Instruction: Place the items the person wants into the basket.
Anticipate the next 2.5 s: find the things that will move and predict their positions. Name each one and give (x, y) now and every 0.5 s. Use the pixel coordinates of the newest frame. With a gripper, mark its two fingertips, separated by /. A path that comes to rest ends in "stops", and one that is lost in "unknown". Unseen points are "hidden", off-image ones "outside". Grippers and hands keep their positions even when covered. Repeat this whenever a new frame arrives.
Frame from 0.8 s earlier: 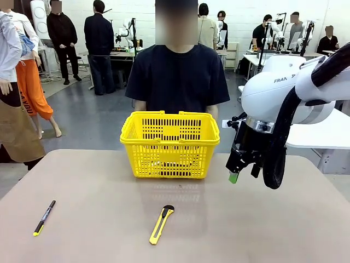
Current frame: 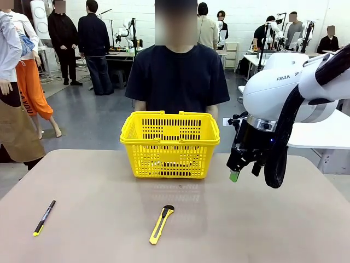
robot's right gripper: (254, 175)/(233, 180) (287, 145)/(276, 152) outside outside outside outside

